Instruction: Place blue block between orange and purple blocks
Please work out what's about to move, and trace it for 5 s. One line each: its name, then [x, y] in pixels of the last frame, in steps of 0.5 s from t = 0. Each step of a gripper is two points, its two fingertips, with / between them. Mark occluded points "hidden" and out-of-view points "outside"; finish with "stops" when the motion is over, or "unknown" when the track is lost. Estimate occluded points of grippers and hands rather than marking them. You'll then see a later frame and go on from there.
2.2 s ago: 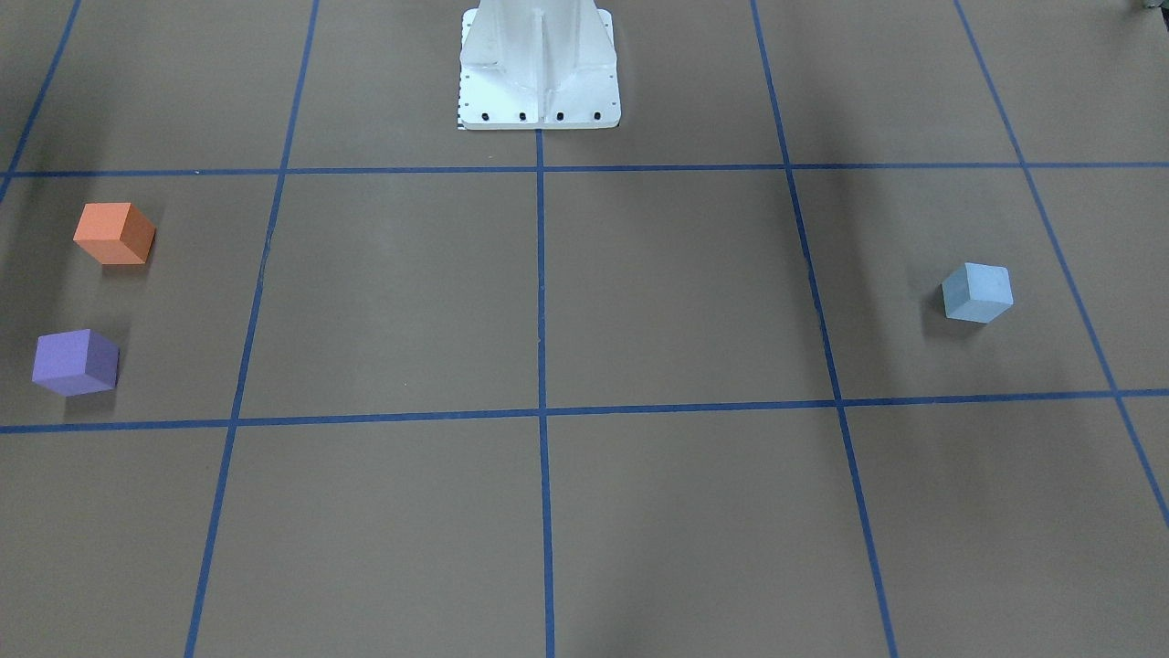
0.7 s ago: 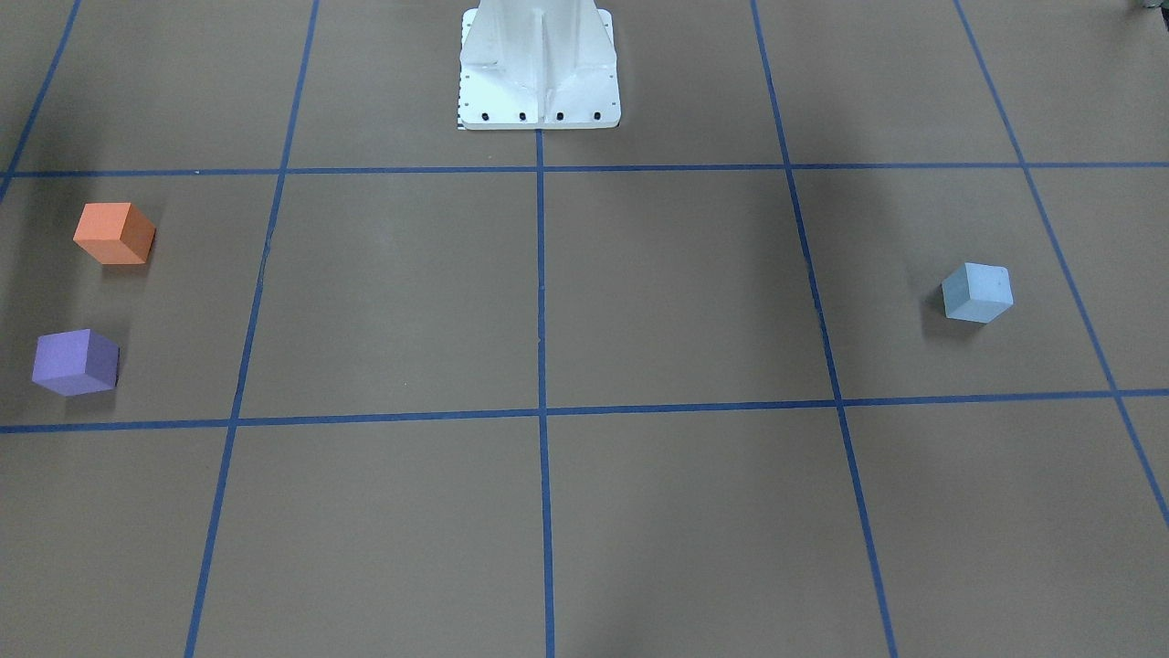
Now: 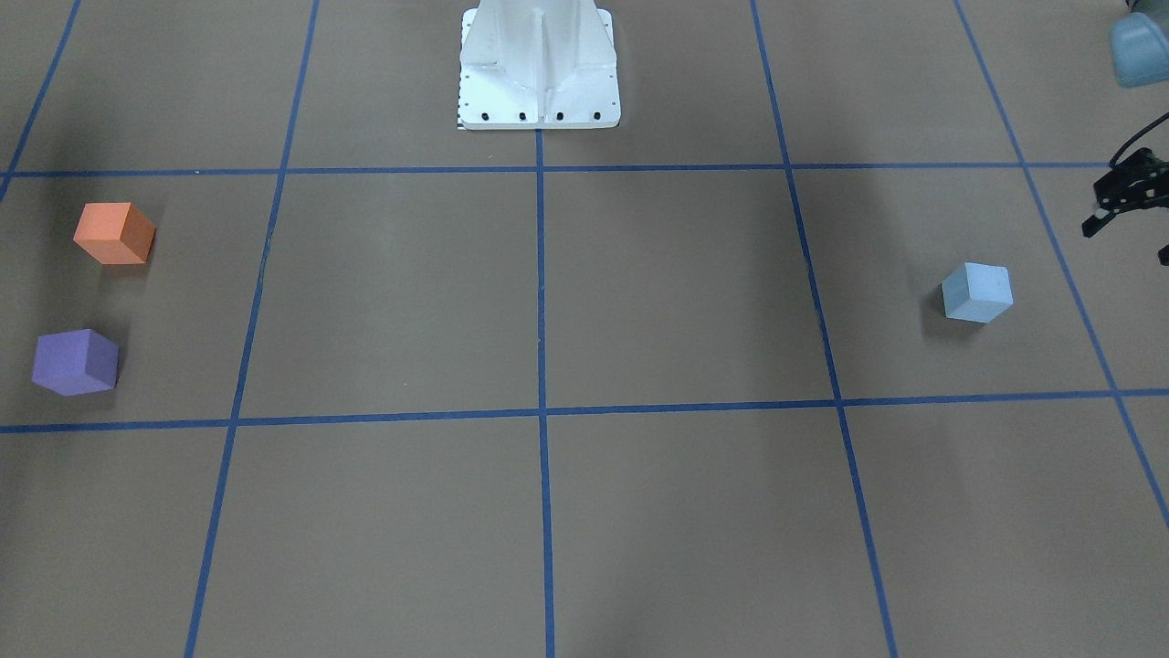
light blue block: [977, 292] [977, 292] [977, 292] [976, 293] [958, 299] [940, 305] [906, 310] [763, 303] [620, 296] [559, 300] [559, 300]
robot's left gripper: [1167, 262]/[1095, 235] [1072, 261]/[1008, 245] [1039, 273]/[975, 260] [1018, 282]/[956, 269] [1002, 299]/[943, 285] [980, 311]/[939, 301] [924, 320]/[883, 309] [724, 299]/[681, 292] [583, 295]/[542, 293] [583, 296]/[529, 295] [590, 301]/[524, 298]

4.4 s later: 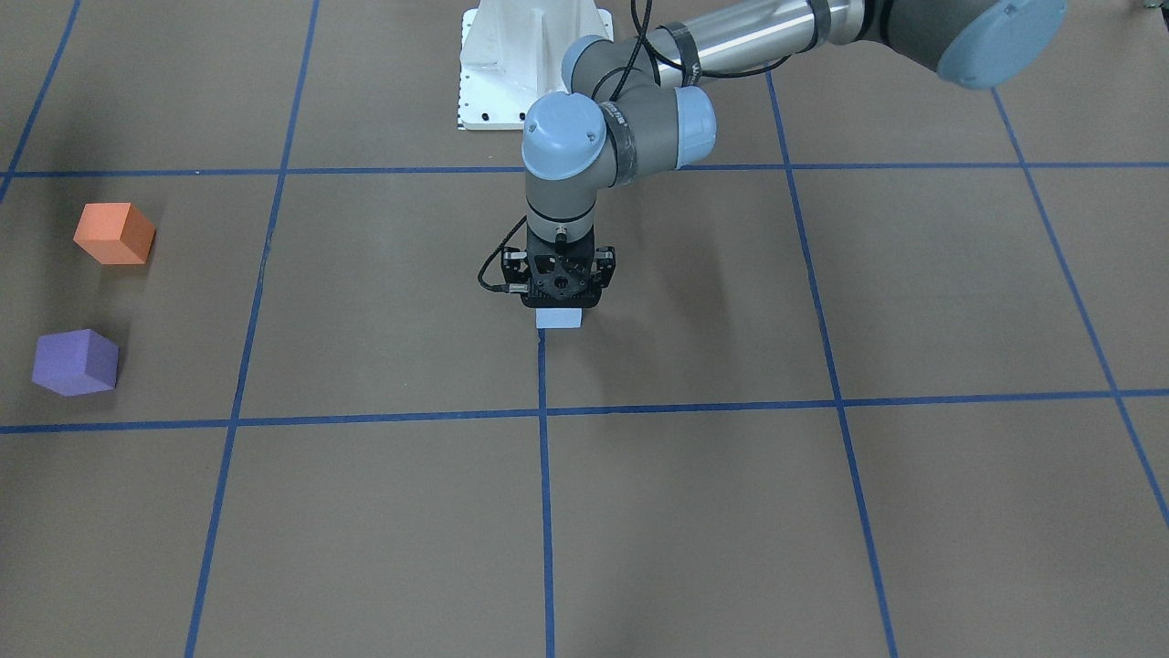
light blue block: [559, 300] [559, 300] [559, 300] [559, 300] [559, 300] [559, 300] [559, 300] [558, 301] [555, 303] [483, 312] [325, 314]
robot's left gripper: [581, 297]/[532, 296] [585, 298]/[521, 296] [673, 304]/[600, 295] [872, 318]/[798, 316] [1043, 320]/[965, 315] outside outside outside outside outside outside
robot's right gripper: outside outside outside [173, 294]/[87, 313] [413, 292]/[335, 302] [538, 297]/[467, 300] [587, 291]/[523, 291] [584, 299]/[522, 298] [578, 312]/[533, 312] [531, 324]/[487, 324] [348, 327]/[295, 332]

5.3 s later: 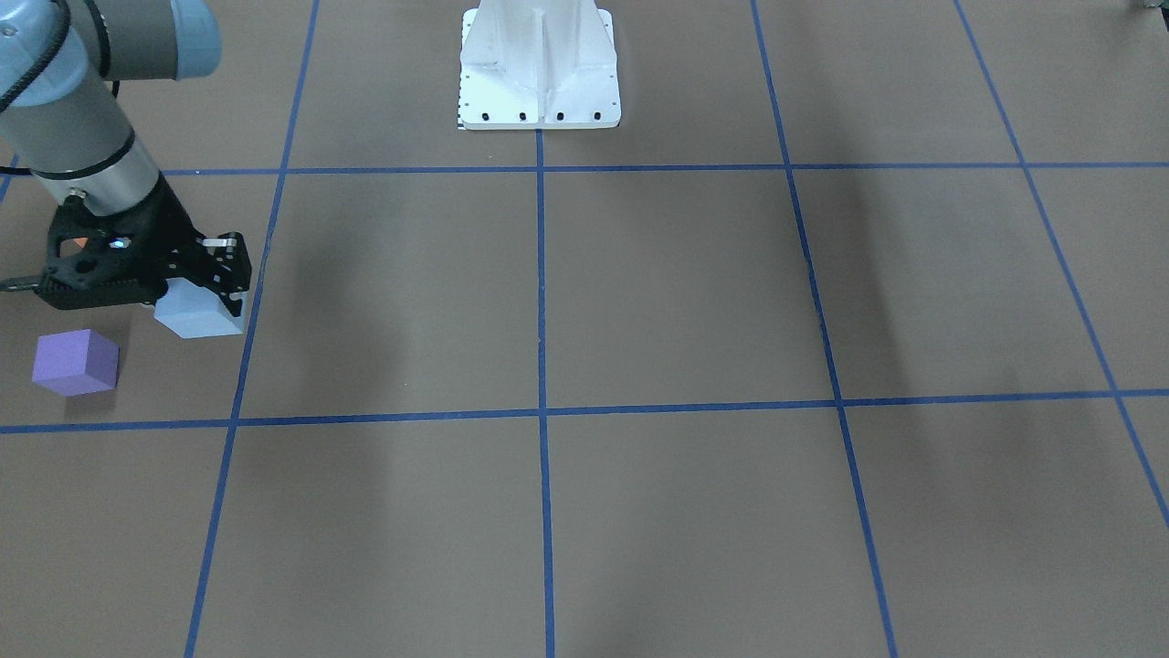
light blue block: [201, 305] [131, 290] [72, 279] [68, 290] [78, 299] [88, 295] stops
robot's right gripper: [235, 312]/[179, 318] [141, 296]/[89, 299] [104, 291]/[55, 294] [100, 302]/[53, 305] [113, 311]/[66, 315] [124, 306]/[76, 311] [118, 299]/[68, 305] [124, 295]/[57, 303] [77, 293]/[5, 302] outside outside

